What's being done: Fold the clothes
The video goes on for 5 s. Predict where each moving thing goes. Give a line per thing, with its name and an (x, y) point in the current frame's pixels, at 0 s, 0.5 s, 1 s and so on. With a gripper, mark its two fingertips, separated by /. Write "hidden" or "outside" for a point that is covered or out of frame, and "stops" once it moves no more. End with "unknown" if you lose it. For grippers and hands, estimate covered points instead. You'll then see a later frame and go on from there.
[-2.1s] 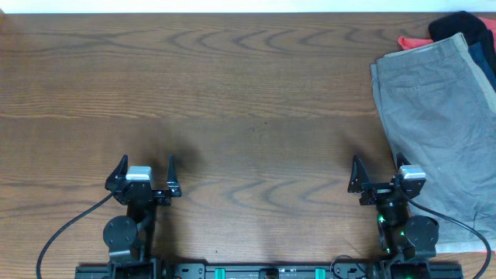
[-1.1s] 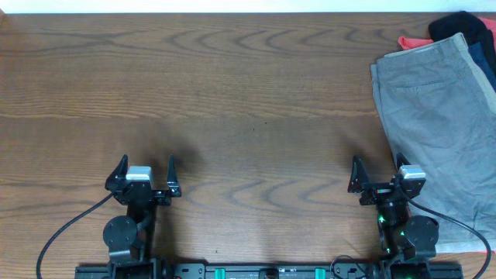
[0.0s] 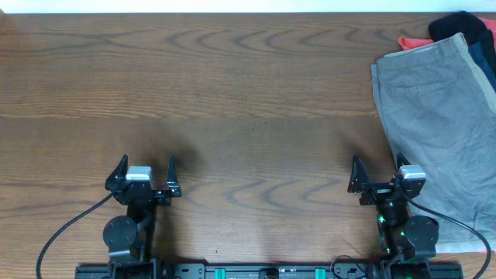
gray shorts: (445, 141) (445, 141) (445, 141) (445, 141) (445, 141) (445, 141) (445, 141) (446, 141) (450, 142) (397, 146) (330, 150)
robot's right gripper: (356, 156)/(396, 154) (347, 158)/(379, 153) (345, 162)/(362, 152) (365, 103)/(400, 106) (373, 49)/(417, 56) (376, 88)/(413, 89) (380, 89)/(400, 89) (390, 89)/(390, 89) (411, 65)/(411, 65) (374, 69)/(374, 69) (251, 106)/(251, 106)

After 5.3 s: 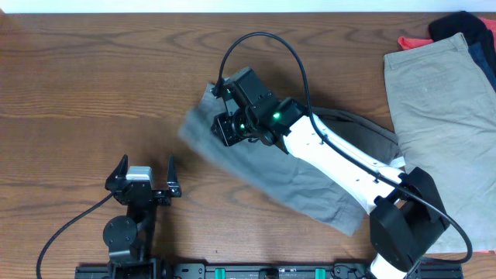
gray shorts: (290, 153) (288, 153) (288, 153) (288, 153) (284, 150) (280, 147) (277, 142) (278, 133) (278, 128) stops
robot's right gripper: (213, 131)/(223, 127) (272, 100)/(312, 95) (361, 123)/(402, 135) (379, 147)/(417, 168) (357, 168)/(389, 190) (359, 182)/(370, 190) (348, 157)/(348, 157) (352, 135)/(352, 135) (344, 115)/(375, 127) (336, 122)/(367, 136) (383, 101)/(414, 119)

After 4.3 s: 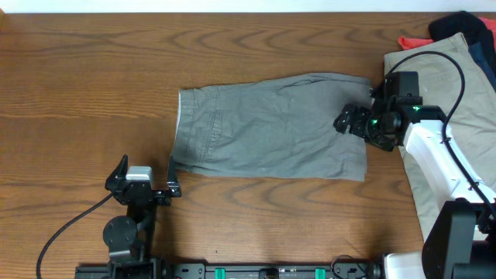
robot's left gripper: (128, 156)/(171, 157) (128, 156)/(171, 157) (128, 156)/(171, 157) (145, 155)/(184, 159) (174, 160)/(203, 168) (157, 162)/(191, 165) (138, 149)/(176, 140) (150, 123)/(184, 114) (172, 132)/(200, 122) (194, 132)/(206, 128) (192, 140)/(193, 140)
robot's right gripper: (335, 124)/(366, 137) (370, 101)/(401, 118) (383, 101)/(414, 119) stops

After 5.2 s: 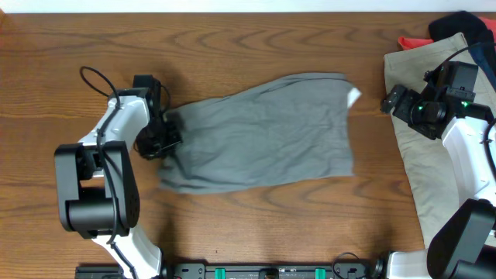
gray shorts: (263, 135) (253, 138) (242, 142) (248, 144) (241, 147) (252, 147) (263, 147) (265, 147) (267, 148) stops
robot's left gripper: (171, 151)/(172, 151) (137, 121)/(138, 121) (202, 111)/(203, 111) (219, 114)/(220, 115) (182, 121)/(183, 121) (224, 115)/(225, 115) (276, 126)/(276, 126) (283, 136)/(286, 138) (273, 133)/(298, 142) (279, 135)/(292, 139) (305, 160)/(314, 162)

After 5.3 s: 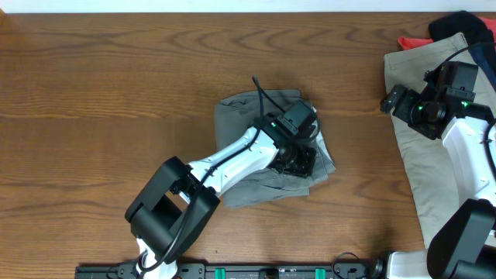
gray shorts: (270, 148) (270, 148) (270, 148) (270, 148) (270, 148) (270, 148) (270, 148) (270, 148) (270, 148) (268, 142) (206, 119)
robot's left gripper: (310, 173)/(319, 175) (310, 180)/(320, 184) (301, 149)/(329, 158) (310, 117)/(316, 118) (311, 126)/(315, 127) (303, 118)/(329, 124) (215, 141)/(253, 140) (208, 152)/(242, 149) (214, 159)/(243, 154) (239, 149)/(241, 148) (188, 112)/(189, 112)

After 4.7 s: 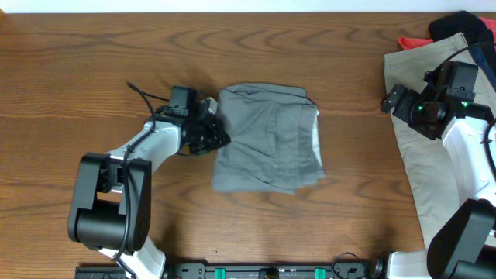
gray shorts: (267, 139) (166, 106) (113, 87) (119, 64) (126, 54) stops
robot's left gripper: (231, 136)/(232, 136) (141, 106)/(141, 105) (110, 109)/(110, 109) (123, 89)/(124, 89) (135, 79)/(135, 78) (134, 73)/(134, 72) (133, 80)/(139, 55) (122, 82)/(128, 63) (144, 71)/(144, 71) (152, 79)/(154, 77) (138, 116)/(161, 88)

